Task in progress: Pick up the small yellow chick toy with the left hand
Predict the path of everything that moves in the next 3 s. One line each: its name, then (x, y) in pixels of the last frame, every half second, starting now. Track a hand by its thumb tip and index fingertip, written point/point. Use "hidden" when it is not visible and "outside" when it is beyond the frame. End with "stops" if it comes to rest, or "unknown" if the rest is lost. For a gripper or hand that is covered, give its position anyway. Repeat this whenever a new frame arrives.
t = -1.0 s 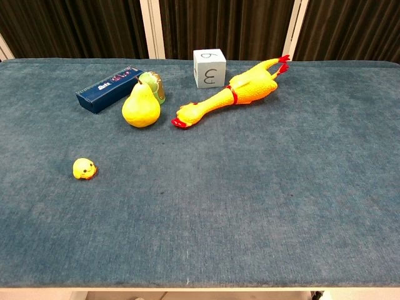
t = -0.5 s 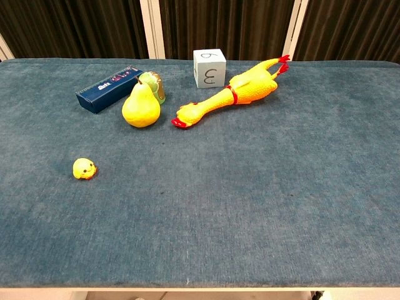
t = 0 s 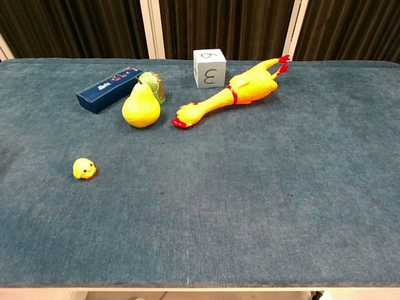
small yellow chick toy: (84, 169) (84, 169) (84, 169) (84, 169) (84, 169) (80, 172) (69, 144)
left robot hand: outside (14, 173)/(46, 126) (44, 183)/(74, 145) (68, 189)/(93, 158) (79, 185)/(101, 158) (76, 184)/(91, 167) (64, 156)/(81, 139)

